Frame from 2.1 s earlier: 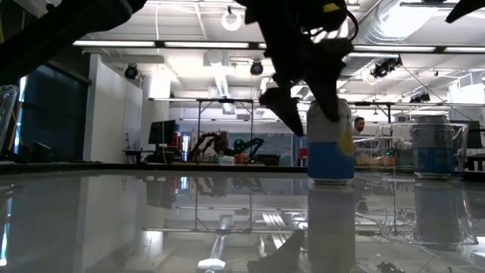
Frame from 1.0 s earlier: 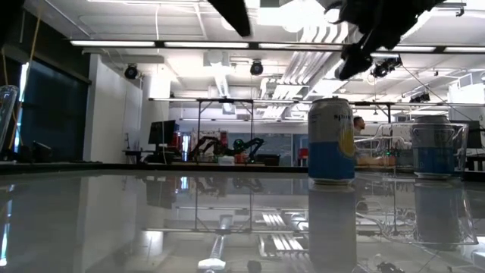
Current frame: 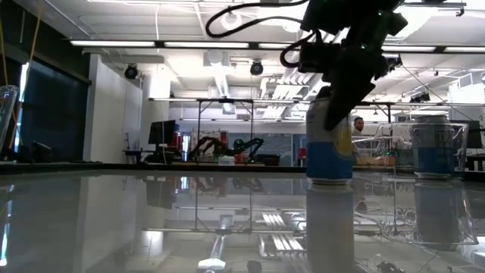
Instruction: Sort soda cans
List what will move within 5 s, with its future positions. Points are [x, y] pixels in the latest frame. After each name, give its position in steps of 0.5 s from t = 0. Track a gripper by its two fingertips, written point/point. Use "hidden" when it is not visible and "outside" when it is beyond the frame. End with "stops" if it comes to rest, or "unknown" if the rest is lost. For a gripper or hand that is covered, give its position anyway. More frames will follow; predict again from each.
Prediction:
blue and white soda can with lemon logo: [330, 141] [346, 98] [399, 82] [399, 110] [401, 134] [403, 140] [401, 143] [400, 145] stops
robot's right gripper: [322, 128]/[315, 136] [332, 89]/[333, 99] [385, 73]/[398, 76] [384, 105]/[397, 106] [386, 128]/[398, 130] [387, 132]/[399, 134] [386, 131]/[398, 135] [377, 122]/[393, 127] [383, 99]/[399, 104] [403, 24]/[407, 47] outside

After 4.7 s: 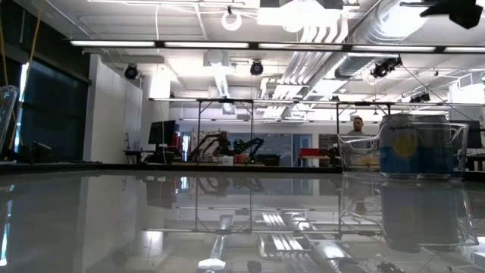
robot's left gripper: outside outside outside [165, 4]/outside [161, 10]/outside [166, 20]/outside [163, 49]/[157, 14] [147, 57]/[136, 24] [136, 74]/[125, 48] [128, 84]/[113, 61] [116, 74]/[110, 70]
robot's right gripper: outside/[418, 18] outside outside outside/[388, 32] [395, 17]/[374, 48] [383, 49]/[370, 77] [383, 58]/[371, 85] stops

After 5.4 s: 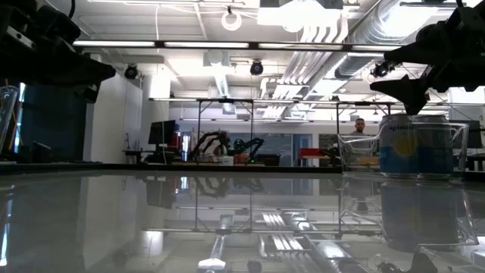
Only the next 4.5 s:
robot's right gripper: [383, 58]/[371, 85] [381, 59]/[369, 83] [380, 57]/[369, 80] [384, 67]/[375, 73] [380, 79]/[379, 80] [379, 80]/[379, 80] [381, 69]/[381, 69] stops

